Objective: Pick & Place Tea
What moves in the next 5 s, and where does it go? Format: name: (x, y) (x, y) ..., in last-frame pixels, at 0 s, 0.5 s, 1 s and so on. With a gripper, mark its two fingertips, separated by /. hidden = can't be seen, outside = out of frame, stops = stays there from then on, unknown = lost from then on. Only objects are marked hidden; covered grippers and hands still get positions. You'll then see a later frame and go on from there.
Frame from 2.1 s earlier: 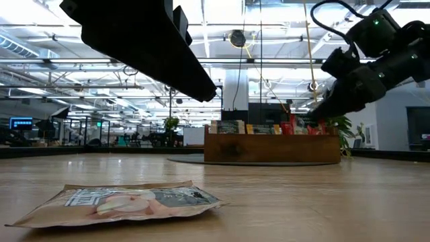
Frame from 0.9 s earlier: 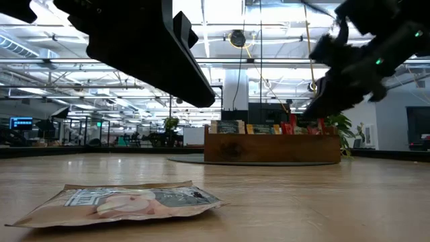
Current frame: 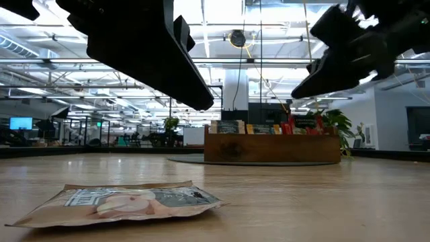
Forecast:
tan apple tea packet: (121, 204) (121, 204) (121, 204) (121, 204) (130, 203) (153, 203) (202, 191) (257, 177) (263, 176) (269, 175) (272, 174)
robot's left gripper: (214, 108)/(212, 107) (202, 113)/(200, 113) (210, 111)/(209, 110) (67, 157)/(54, 155) (102, 176)/(91, 175) (139, 217)/(129, 219) (218, 185)/(216, 186) (246, 199)/(247, 200) (251, 198)/(251, 199) (274, 180)/(275, 181) (288, 165)/(290, 165)
robot's right gripper: (287, 98)/(287, 98) (338, 78)/(338, 78) (373, 107)/(373, 107) (313, 122)/(313, 122) (303, 136)/(296, 138) (271, 138)/(263, 150) (268, 147)/(263, 162) (276, 195)/(276, 204) (302, 150)/(301, 158) (314, 186)/(313, 197) (318, 196)/(316, 205)

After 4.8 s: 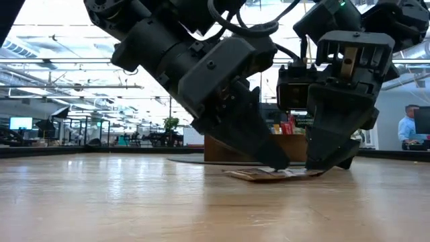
tan apple tea packet: (272, 174) (272, 174) (275, 174) (275, 171) (263, 165) (255, 164) (249, 169) (245, 170) (242, 170) (240, 170) (239, 170)
robot's left gripper: (285, 169)/(286, 169) (280, 157)/(282, 157) (226, 182)/(225, 183) (247, 184)/(247, 185) (243, 193)/(243, 195) (242, 195)/(241, 196) (240, 190)/(239, 191) (217, 113)/(217, 113) (219, 133)/(220, 133) (214, 133)/(215, 134) (208, 143)/(208, 143)
robot's right gripper: (319, 195)/(318, 205) (311, 196)/(310, 204) (309, 196)/(308, 204) (300, 193)/(300, 201) (290, 193)/(290, 198) (260, 170)/(261, 175) (264, 172)/(264, 172) (259, 137)/(259, 137) (257, 155)/(257, 155) (256, 176)/(256, 176) (248, 161)/(248, 161)

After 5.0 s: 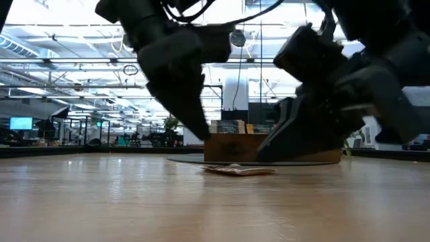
tan apple tea packet: (239, 170) (236, 165) (233, 167) (230, 166) (230, 167) (229, 161) (232, 149) (247, 119) (263, 89) stops
robot's left gripper: (208, 143)/(208, 143) (206, 158)/(206, 158) (209, 159)/(209, 152) (214, 162)/(220, 152) (219, 174)/(219, 164) (210, 175)/(210, 174) (214, 146)/(214, 146) (228, 100)/(228, 100) (248, 84)/(248, 84) (250, 83)/(251, 83) (244, 89)/(246, 88)
robot's right gripper: (248, 161)/(248, 161) (244, 187)/(244, 187) (281, 231)/(281, 231) outside outside outside (273, 208)/(272, 208) (287, 96)/(284, 97) (266, 77)/(261, 87) (262, 82)/(260, 85) (265, 97)/(265, 97)

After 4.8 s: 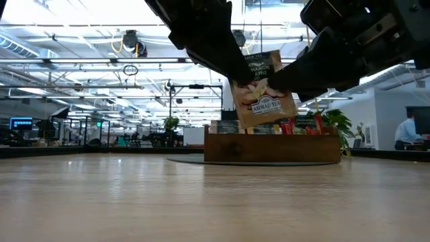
tan apple tea packet: (263, 89) (267, 95) (271, 100) (269, 107) (242, 103) (226, 91) (227, 118) (228, 131) (228, 136) stops
robot's left gripper: (251, 84)/(252, 83) (243, 91)/(244, 87) (248, 95)/(252, 91) (250, 98)/(250, 98) (219, 99)/(219, 100) (213, 81)/(213, 81) (212, 115)/(212, 115) (215, 133)/(215, 133) (220, 115)/(220, 116) (232, 85)/(229, 81) (182, 107)/(153, 107)
robot's right gripper: (261, 85)/(261, 85) (268, 110)/(268, 110) (271, 96)/(271, 96) (272, 99)/(272, 99) (282, 121)/(275, 124) (285, 137)/(280, 141) (285, 135)/(279, 139) (286, 137)/(280, 141) (291, 140)/(283, 144) (300, 146)/(289, 150) (316, 75)/(309, 80)

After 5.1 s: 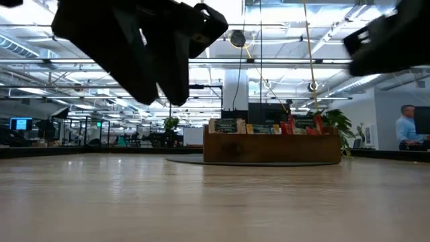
red strawberry tea packet: hidden hidden hidden hidden (396, 186) (395, 186) (390, 186) (376, 187) (375, 187) (377, 183) (376, 171)
robot's left gripper: (184, 107)/(156, 107) (302, 43)/(307, 26) (280, 115)/(285, 107) (285, 120)/(293, 114) (301, 136)/(310, 129) (306, 136)/(318, 129) (304, 160)/(315, 152) (296, 166)/(315, 153) (278, 179)/(302, 167) (279, 179)/(303, 167) (286, 179)/(304, 156)
robot's right gripper: (336, 70)/(332, 72) outside outside (401, 211)/(401, 211) (405, 159)/(405, 159) outside outside (409, 226)/(409, 226) (409, 176)/(409, 176) outside outside

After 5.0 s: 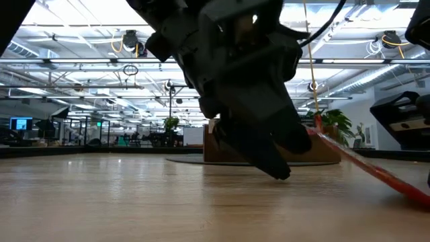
red strawberry tea packet: (376, 171) (376, 171) (373, 182) (369, 198) (371, 204) (371, 204) (371, 204) (363, 197) (353, 189) (343, 187) (328, 187)
robot's left gripper: (286, 179)/(304, 156) (307, 153)/(316, 104) (297, 171)/(318, 126) (311, 188)/(341, 150) (313, 181)/(314, 180) (284, 133)/(285, 129) (303, 166)/(303, 165) (303, 197)/(303, 197) (294, 184)/(295, 183) (245, 160)/(245, 159) (275, 185)/(275, 185)
robot's right gripper: outside outside outside outside (402, 188)/(402, 188) outside (355, 145)/(355, 145) (406, 219)/(406, 219) (421, 220)/(421, 220) (376, 207)/(376, 207) (350, 195)/(350, 195)

